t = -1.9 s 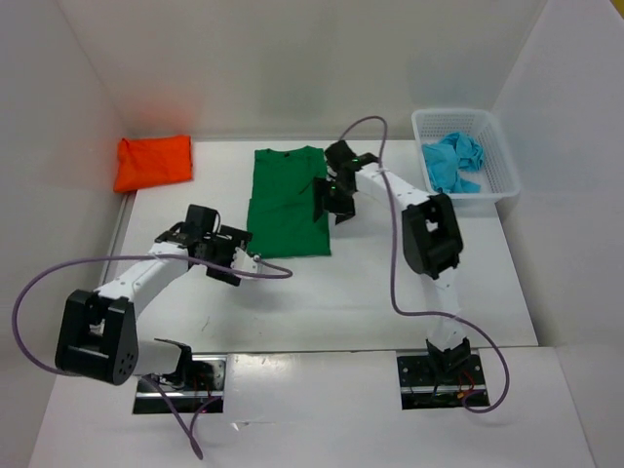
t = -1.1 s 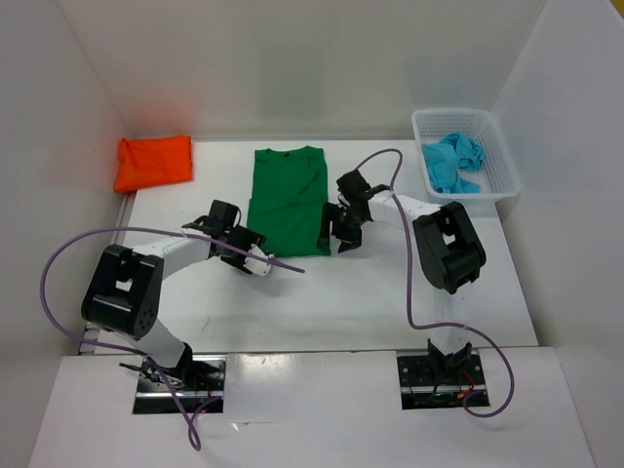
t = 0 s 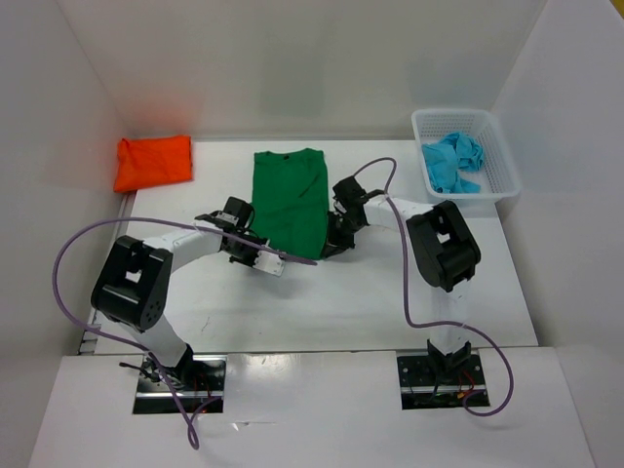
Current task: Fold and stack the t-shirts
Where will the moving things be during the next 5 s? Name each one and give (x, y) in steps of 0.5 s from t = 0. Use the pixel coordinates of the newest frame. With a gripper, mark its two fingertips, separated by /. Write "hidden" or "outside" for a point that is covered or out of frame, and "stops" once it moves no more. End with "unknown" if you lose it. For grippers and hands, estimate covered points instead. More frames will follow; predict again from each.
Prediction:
green t-shirt: (290, 204) (300, 240) (305, 245) (307, 240) (308, 235) (308, 234) (308, 234) (309, 234) (314, 238) (250, 187) (204, 158)
robot's left gripper: (257, 258)/(257, 258) (253, 283)/(253, 283) (267, 251)/(267, 251) (274, 217)/(274, 217) (277, 205)/(277, 205) (249, 187)/(266, 202) (264, 231)/(281, 237) (275, 238)/(292, 239) (293, 251)/(293, 251) (228, 189)/(228, 189) (184, 148)/(184, 148)
robot's right gripper: (323, 256)/(323, 256) (331, 293)/(331, 293) (343, 270)/(343, 270) (344, 233)/(344, 233) (340, 207)/(350, 214) (339, 193)/(340, 193) (340, 221)/(348, 224) (342, 233)/(355, 238) (339, 233)/(351, 238) (349, 212)/(362, 217) (354, 214)/(367, 219)

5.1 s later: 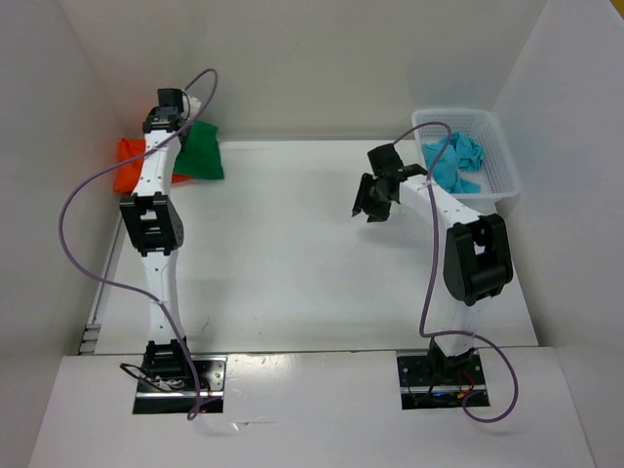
green t-shirt: (195, 153) (170, 162) (163, 164) stops
turquoise t-shirt: (451, 162) (451, 162) (451, 162) (451, 162) (442, 147) (414, 100) (343, 154) (301, 252) (301, 251) (303, 247) (304, 241)
robot's left gripper: (169, 147)/(169, 147) (122, 155)/(147, 165) (93, 144)/(127, 150) (130, 170)/(162, 174) (134, 179)/(165, 183) (131, 164)/(164, 169) (130, 162)/(165, 168) (217, 212)/(238, 235) (258, 295)/(257, 327) (252, 299)/(252, 329) (235, 294)/(235, 294)
robot's right gripper: (354, 215)/(368, 219) (355, 209)/(373, 215) (378, 151)/(407, 161) (438, 132)/(462, 149) (436, 161)/(436, 161) (438, 89)/(438, 89) (375, 62)/(398, 67) (345, 217)/(375, 219) (359, 257)/(388, 264) (357, 259)/(385, 268) (367, 261)/(367, 261)

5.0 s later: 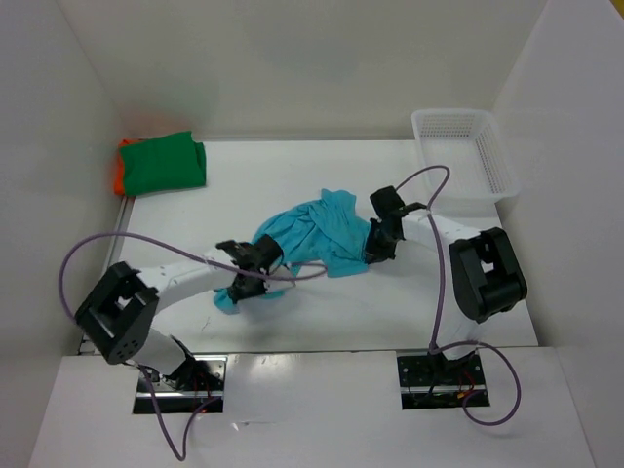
turquoise t-shirt: (304, 242) (309, 189) (307, 192) (319, 220) (312, 234) (314, 231) (313, 231) (310, 230) (303, 224) (326, 134) (306, 223)
robot's left gripper: (235, 294)/(235, 294) (182, 177)/(182, 177) (133, 140)/(133, 140) (198, 161)/(198, 161) (194, 144)/(216, 167) (179, 256)/(197, 281) (184, 266)/(203, 285) (204, 282)/(204, 282) (179, 252)/(179, 252) (165, 115)/(165, 115) (184, 259)/(184, 259)
robot's right gripper: (367, 260)/(367, 260) (439, 131)/(439, 131) (464, 120)/(464, 120) (390, 81)/(390, 81) (367, 135)/(395, 143) (388, 253)/(416, 268) (374, 276)/(400, 296) (375, 293)/(375, 293) (381, 252)/(381, 252) (412, 115)/(412, 115) (384, 279)/(384, 279)

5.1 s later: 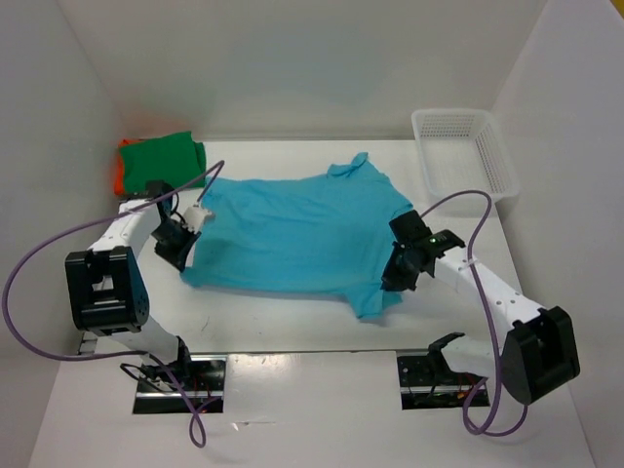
turquoise t-shirt: (303, 235) (304, 245) (307, 231) (310, 209) (305, 161) (294, 222) (293, 226) (292, 227) (292, 226) (292, 195) (293, 185)
robot's left gripper: (183, 269)/(183, 269) (178, 272)/(178, 272) (185, 246)/(185, 246) (182, 180)/(182, 180) (183, 186)/(183, 186) (186, 264)/(186, 264) (181, 270)/(181, 270) (175, 270)/(175, 270) (175, 274)/(175, 274) (176, 279)/(176, 279) (153, 96)/(153, 96)
robot's right gripper: (384, 287)/(384, 287) (381, 266)/(381, 266) (383, 257)/(383, 257) (388, 158)/(388, 158) (404, 166)/(404, 166) (370, 261)/(385, 269) (374, 272)/(401, 289) (379, 291)/(403, 310) (380, 287)/(398, 302) (391, 288)/(391, 288) (411, 92)/(411, 92)

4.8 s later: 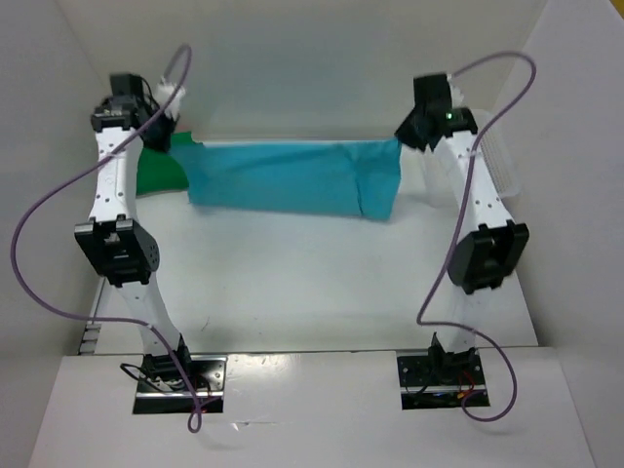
turquoise t-shirt: (293, 177) (294, 195) (292, 221) (291, 226) (294, 217) stops
robot's left gripper: (169, 150)/(169, 150) (172, 173)/(172, 173) (178, 278)/(178, 278) (172, 245)/(172, 245) (185, 223)/(185, 223) (176, 215)/(193, 225) (192, 246)/(203, 249) (198, 248)/(198, 248) (189, 217)/(189, 217) (171, 231)/(189, 231) (175, 242)/(194, 241)
robot's right gripper: (401, 141)/(401, 141) (406, 157)/(406, 157) (385, 272)/(385, 272) (386, 254)/(386, 254) (381, 226)/(381, 226) (373, 212)/(384, 214) (374, 216)/(388, 219) (375, 222)/(389, 225) (388, 243)/(401, 248) (397, 245)/(418, 257) (393, 259)/(397, 262)

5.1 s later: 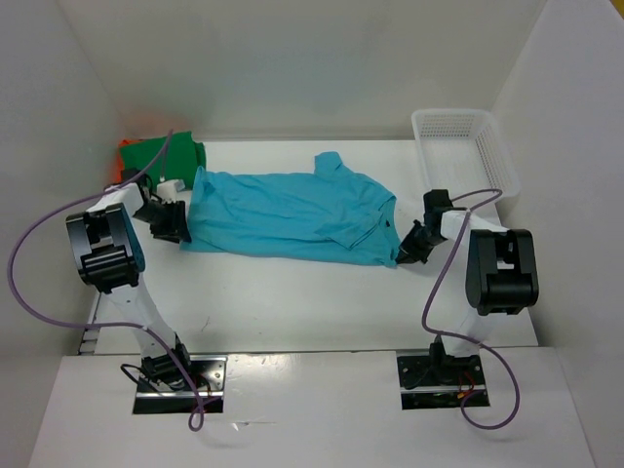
turquoise t-shirt: (293, 214) (291, 227) (287, 252) (287, 253) (287, 253) (287, 253) (298, 250) (298, 255) (300, 248) (300, 262) (300, 262)
robot's left gripper: (181, 241)/(192, 240) (181, 256)/(181, 256) (131, 286)/(159, 295) (140, 219)/(169, 225) (163, 218)/(188, 218) (191, 213)/(191, 213) (182, 213)/(182, 213) (186, 207)/(186, 207) (198, 197)/(198, 197) (197, 241)/(198, 242) (194, 241)/(196, 242)
robot's right gripper: (396, 262)/(396, 262) (405, 265)/(405, 265) (401, 275)/(423, 293) (337, 189)/(361, 195) (314, 189)/(336, 190) (313, 195)/(313, 195) (355, 203)/(355, 203) (354, 234)/(354, 234) (355, 210)/(355, 210) (348, 269)/(363, 272) (346, 239)/(366, 244)

